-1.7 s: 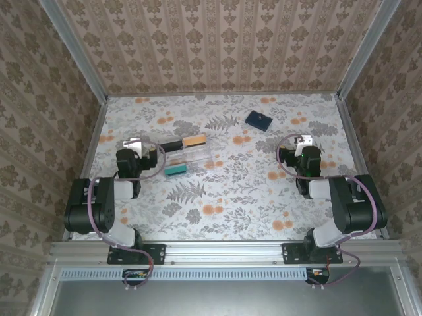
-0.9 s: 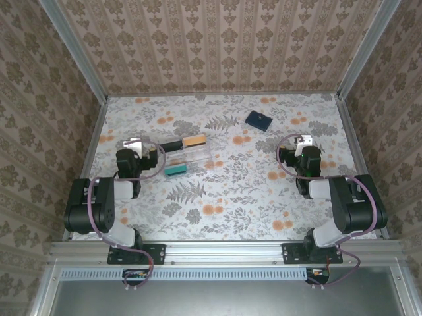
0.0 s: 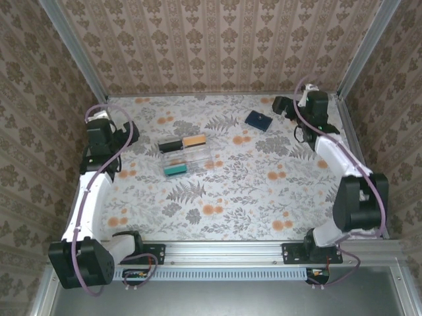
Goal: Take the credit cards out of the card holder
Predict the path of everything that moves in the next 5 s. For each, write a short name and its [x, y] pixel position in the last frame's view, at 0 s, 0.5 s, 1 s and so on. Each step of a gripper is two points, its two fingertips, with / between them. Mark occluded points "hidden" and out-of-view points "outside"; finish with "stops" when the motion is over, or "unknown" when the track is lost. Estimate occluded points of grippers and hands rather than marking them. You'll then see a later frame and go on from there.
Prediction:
dark blue card holder: [258, 120] [258, 120] [255, 127] [248, 143] [242, 176] [234, 193] [232, 196] [228, 196] [222, 196] [216, 197] [211, 197]
robot's left gripper: [105, 137]/[129, 126] [117, 137]/[141, 128] [122, 137]/[146, 129] [125, 136]/[149, 129] [125, 139]/[149, 133] [135, 141]/[159, 137] [140, 145]/[164, 143] [135, 152]/[160, 148] [133, 156]/[158, 151] [143, 160]/[162, 155] [182, 183]/[185, 182]
robot's right gripper: [277, 101]/[298, 107] [250, 103]/[268, 109] [247, 111]/[262, 115] [239, 133]/[252, 134] [237, 167]/[249, 167] [224, 184]/[238, 186] [229, 186]/[239, 181] [231, 196]/[238, 189] [233, 195]/[237, 191] [227, 194]/[228, 194] [213, 195]/[214, 195]

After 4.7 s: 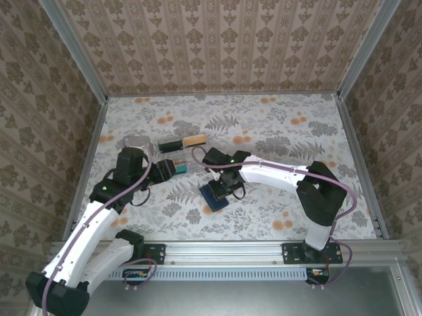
dark blue card holder: [214, 197] [210, 197] [206, 197] [202, 197] [199, 196] [197, 196] [200, 196] [205, 197] [214, 194] stops
robot's left gripper: [160, 169]/[172, 165] [192, 189]/[192, 189] [198, 194]/[198, 194] [199, 198]/[199, 198] [185, 199]/[193, 194] [169, 192]/[178, 185] [168, 192]/[178, 186] [171, 194]/[181, 188] [189, 195]/[197, 191] [200, 195]/[207, 192] [210, 193]/[218, 191]
robot's right gripper: [219, 194]/[219, 194] [211, 195]/[211, 195] [208, 195]/[208, 195] [208, 196]/[209, 196] [213, 190]/[213, 190] [202, 189]/[202, 189] [196, 183]/[196, 183] [232, 185]/[233, 185] [242, 192]/[242, 191] [243, 193]/[243, 193] [239, 193]/[244, 193]

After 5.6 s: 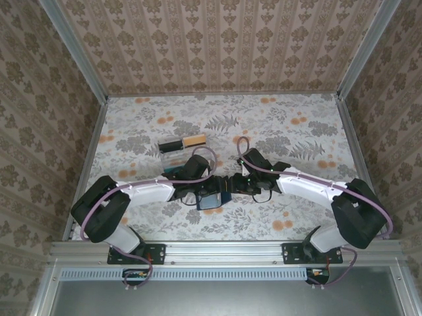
robot's left gripper: [219, 189]/[225, 187] [214, 185]/[221, 183] [195, 197]/[203, 194] [198, 196]/[205, 194] [202, 195]/[209, 193] [211, 193]/[218, 191] [222, 189]/[228, 187] [218, 190]/[225, 189] [205, 186]/[212, 184] [195, 197]/[202, 194] [197, 197]/[204, 195]
robot's right gripper: [229, 189]/[237, 190] [232, 194]/[235, 195] [234, 195]/[235, 196] [234, 196]/[235, 196] [234, 196]/[235, 196] [234, 197]/[235, 197] [232, 193]/[239, 193] [229, 197]/[237, 198] [232, 200]/[235, 201] stops

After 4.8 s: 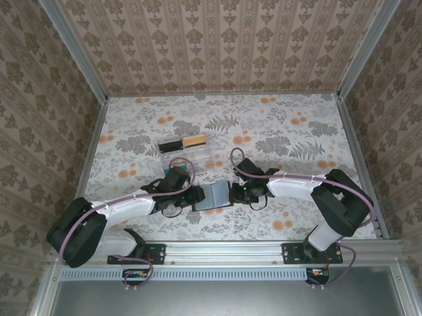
robot's left gripper: [196, 198]/[203, 196] [200, 197]/[207, 195] [204, 195]/[211, 193] [213, 193]/[220, 191] [225, 187]/[231, 185] [212, 180]/[217, 178] [199, 193]/[200, 192] [199, 196]/[199, 196] stops
robot's right gripper: [231, 200]/[235, 200] [231, 200]/[235, 200] [231, 200]/[235, 201] [229, 199]/[236, 200] [234, 193]/[242, 194] [222, 194]/[226, 194] [214, 195]/[216, 195] [213, 196]/[217, 196] [213, 196]/[214, 196] [218, 195]/[218, 195] [219, 194]/[219, 195]

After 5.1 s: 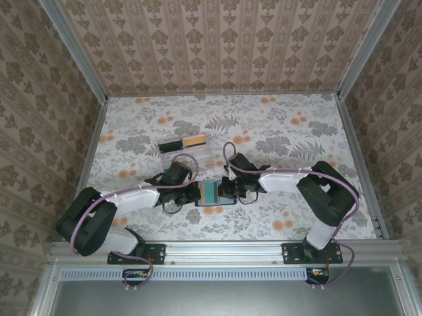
teal credit card: [212, 192] [216, 192] [217, 192] [217, 192] [216, 192] [221, 191] [230, 189] [229, 169] [215, 154] [211, 154] [200, 157]
robot's left gripper: [199, 196]/[199, 196] [199, 196]/[199, 196] [199, 194]/[199, 194] [207, 191]/[207, 191] [208, 192]/[208, 192] [207, 192]/[208, 192] [205, 193]/[205, 193] [193, 168]/[204, 165] [198, 160]/[202, 155] [204, 154]/[205, 153] [201, 157]/[201, 157]
robot's right gripper: [219, 194]/[219, 195] [224, 194]/[224, 194] [224, 194]/[227, 195] [222, 193]/[226, 195] [221, 193]/[222, 193] [226, 193]/[226, 193] [237, 189]/[238, 190] [236, 174]/[236, 174] [223, 157]/[223, 157] [217, 154]/[217, 154] [213, 156]/[224, 160]

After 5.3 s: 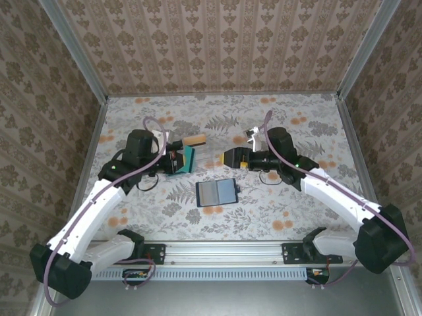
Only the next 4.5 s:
teal credit card: [183, 160] [175, 163] hidden hidden hidden hidden [175, 169] [175, 169] [175, 169] hidden
robot's left gripper: [184, 159]/[184, 159] [171, 165]/[171, 165] [174, 169]/[174, 169] [176, 169]/[176, 169] [173, 171]/[173, 171] [171, 168]/[173, 174] [169, 160]/[172, 168] [156, 151]/[172, 163] [173, 178]/[184, 177] [194, 191]/[203, 187]
robot's right gripper: [221, 158]/[234, 160] [227, 159]/[242, 160] [229, 162]/[244, 162] [229, 161]/[245, 162] [228, 161]/[244, 162] [228, 161]/[244, 163] [228, 161]/[244, 163] [223, 167]/[235, 168] [227, 185]/[232, 184] [229, 193]/[233, 192]

